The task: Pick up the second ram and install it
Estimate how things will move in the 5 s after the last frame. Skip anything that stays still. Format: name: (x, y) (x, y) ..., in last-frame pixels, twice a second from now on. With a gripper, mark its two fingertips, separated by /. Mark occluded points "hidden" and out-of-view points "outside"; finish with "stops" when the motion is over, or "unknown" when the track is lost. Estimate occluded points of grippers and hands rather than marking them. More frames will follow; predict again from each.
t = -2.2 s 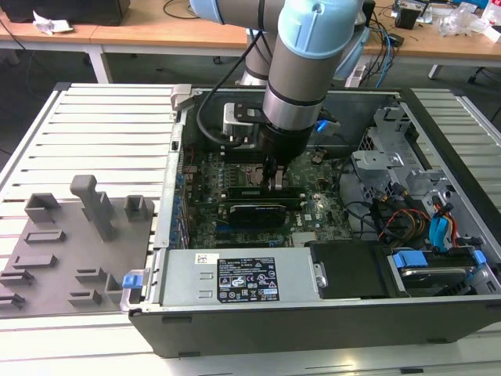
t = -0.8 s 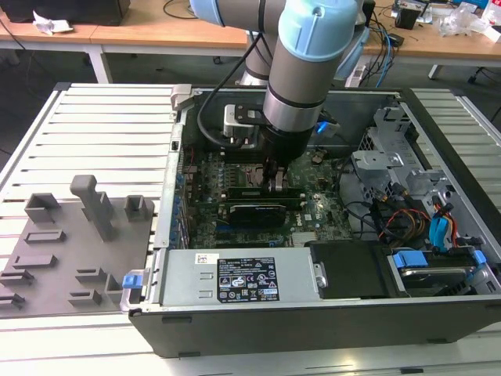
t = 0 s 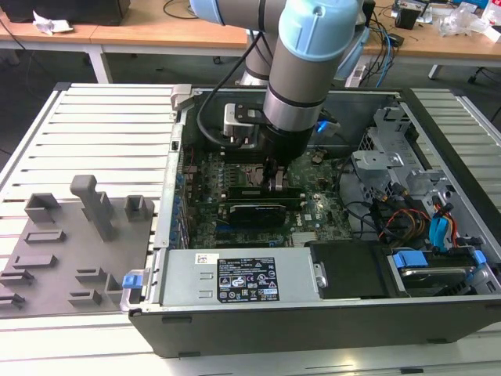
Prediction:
robot gripper: (265, 192)/(265, 188) (265, 193)/(265, 188) (265, 194)/(265, 188) (265, 195)/(265, 188) (265, 195)/(265, 187) (267, 183)/(267, 173) (268, 175)/(268, 166) (269, 171)/(269, 163) (270, 171)/(270, 165) (275, 173)/(275, 169) (288, 180)/(288, 176)

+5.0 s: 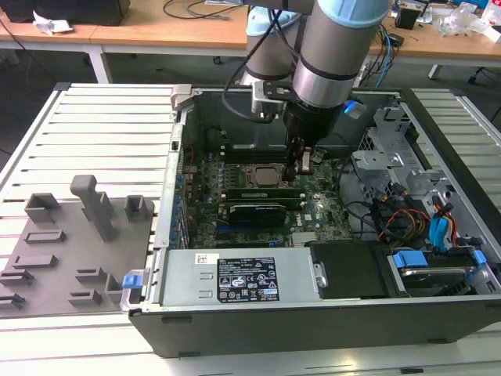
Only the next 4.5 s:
robot gripper: (288, 180)/(288, 176) (294, 186)/(294, 182) (288, 188)/(288, 184) (272, 186)/(272, 183) (263, 188)/(263, 184) (253, 189)/(253, 185) (245, 189)/(245, 185) (262, 188)/(262, 184) (276, 183)/(276, 179) (280, 171)/(280, 167)

